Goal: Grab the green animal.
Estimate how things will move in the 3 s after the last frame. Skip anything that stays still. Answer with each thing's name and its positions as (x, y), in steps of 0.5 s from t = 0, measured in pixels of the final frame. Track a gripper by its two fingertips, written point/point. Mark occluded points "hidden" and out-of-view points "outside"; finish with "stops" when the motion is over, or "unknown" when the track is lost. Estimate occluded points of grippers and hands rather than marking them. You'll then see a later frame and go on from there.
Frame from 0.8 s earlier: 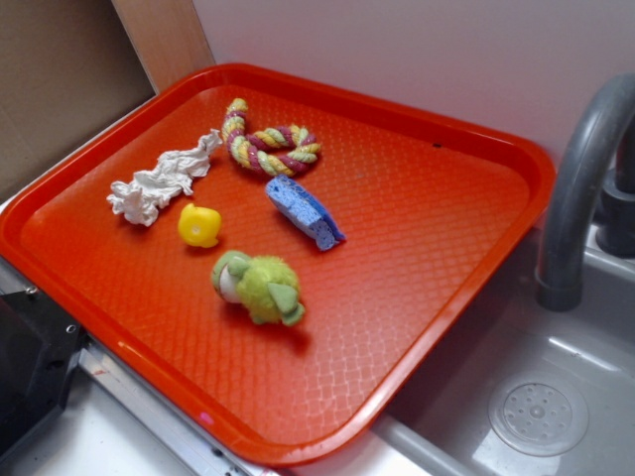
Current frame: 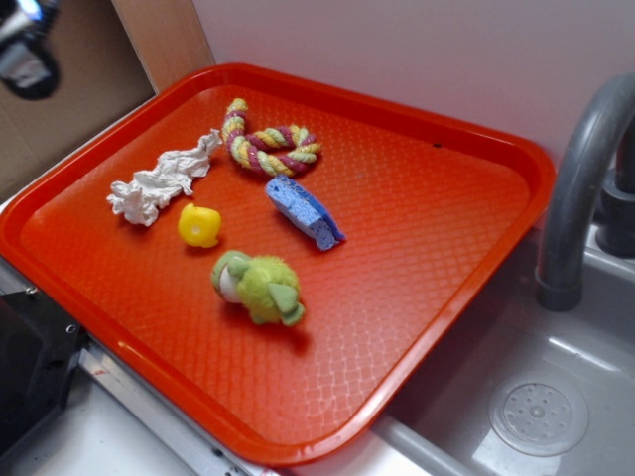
green plush animal: (258, 288) (258, 288) (258, 288) (258, 288) (260, 288) (243, 264) (145, 101)
robot's right gripper: (52, 16)/(68, 62) (247, 75)/(221, 144) (296, 162)/(249, 224) (314, 237)/(258, 296) (313, 278)/(264, 330) (293, 279)/(266, 317) (187, 86)/(186, 121)

